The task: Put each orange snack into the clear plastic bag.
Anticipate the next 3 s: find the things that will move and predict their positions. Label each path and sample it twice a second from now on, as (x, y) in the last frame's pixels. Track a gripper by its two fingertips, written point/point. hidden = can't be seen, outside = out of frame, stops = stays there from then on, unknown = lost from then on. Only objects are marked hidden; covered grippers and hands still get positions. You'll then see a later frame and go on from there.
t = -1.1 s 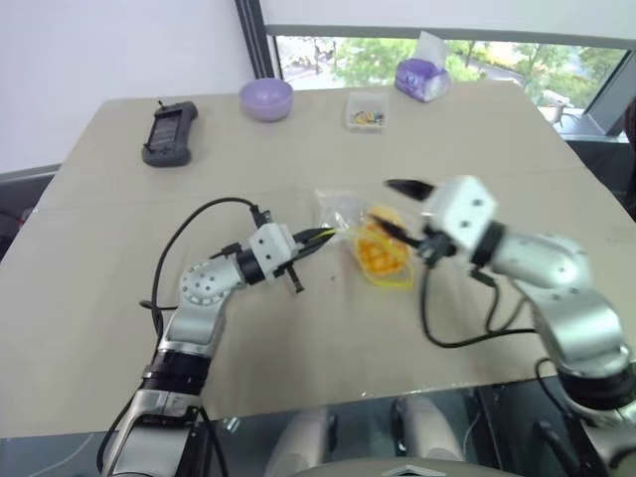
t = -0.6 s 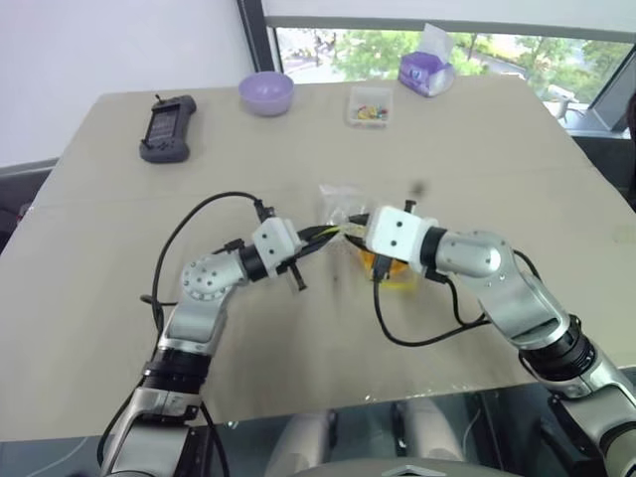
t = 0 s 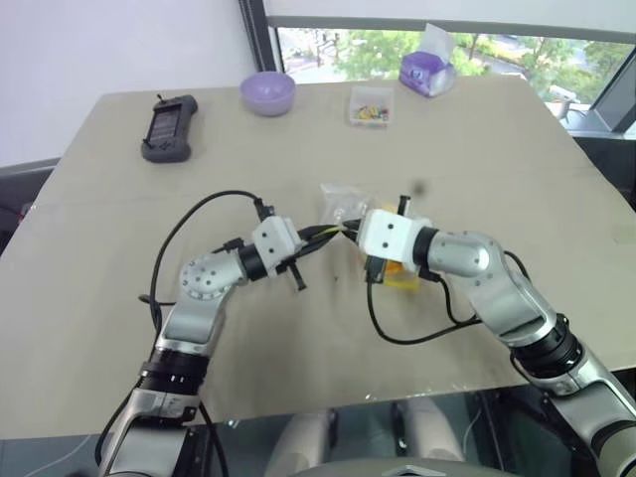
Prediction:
clear plastic bag with yellow zipper: (372, 235) (382, 212) (370, 195) (374, 198) (389, 189) (385, 216) (378, 246)
round orange crosshatched bun: (386, 249) (397, 230) (388, 210) (395, 212) (413, 186) (410, 213) (403, 247)
small pale orange snack: (390, 220) hidden (375, 205) (384, 207) (408, 179) (405, 198) (397, 223)
left gripper: (339, 226)/(340, 230) (345, 183)/(348, 189) (341, 155)/(346, 162) (336, 159)/(340, 165) (340, 181)/(344, 187) (304, 217)/(316, 238) (266, 247)/(286, 284)
right gripper: (342, 231)/(343, 224) (359, 199)/(360, 191) (401, 198)/(404, 190) (441, 206)/(445, 199) (456, 191)/(459, 182) (464, 246)/(481, 224) (470, 305)/(502, 269)

